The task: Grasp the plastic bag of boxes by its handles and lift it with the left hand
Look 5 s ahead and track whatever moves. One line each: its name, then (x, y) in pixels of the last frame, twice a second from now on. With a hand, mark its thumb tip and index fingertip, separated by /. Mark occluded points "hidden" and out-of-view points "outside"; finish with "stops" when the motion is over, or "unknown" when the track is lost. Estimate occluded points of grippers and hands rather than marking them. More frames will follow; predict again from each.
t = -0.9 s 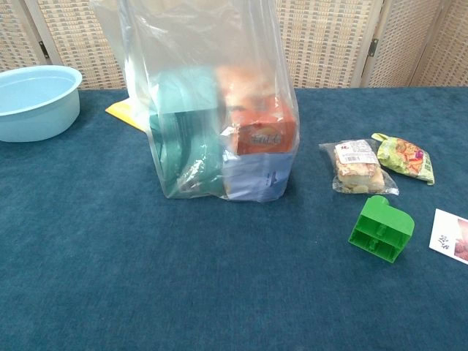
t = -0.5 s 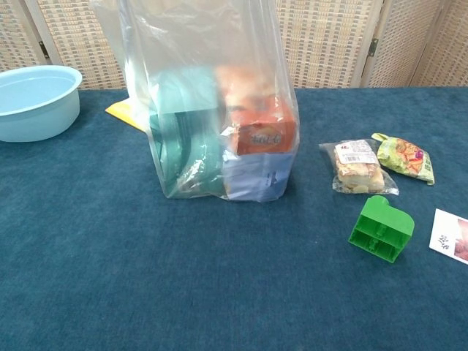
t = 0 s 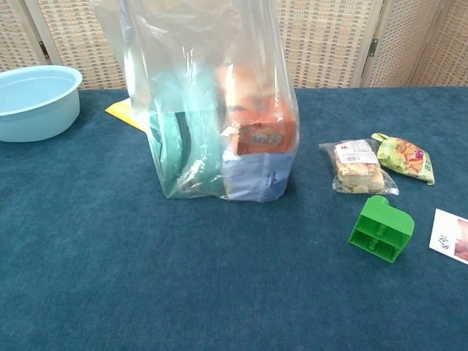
clear plastic bag of boxes: (212, 99) (212, 99) (212, 99) (212, 99) (214, 100) (216, 101) (216, 104) (212, 105) (210, 105) (203, 103) (200, 102)
left robot hand: outside (4, 27)/(6, 1) (33, 0)/(69, 3) (73, 0)/(111, 5) (117, 0)/(155, 4) (131, 0)/(169, 4) (140, 0)/(178, 3) (145, 0)/(181, 4) (152, 0)/(184, 1) (169, 0)/(201, 0) (173, 0)/(207, 0)

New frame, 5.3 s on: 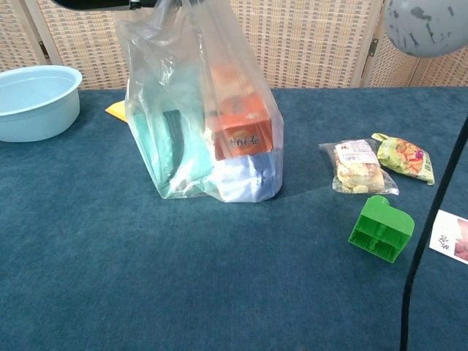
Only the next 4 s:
clear plastic bag of boxes: (200, 102) (199, 102) (199, 101) (202, 101) (206, 102) (200, 102) (186, 104) (152, 105) (129, 88)
left robot hand: (170, 0)/(205, 0) (180, 0)/(214, 0) outside outside outside outside outside outside outside
right robot hand: outside outside outside outside outside outside (467, 86)/(447, 72) (457, 69)/(446, 56) outside

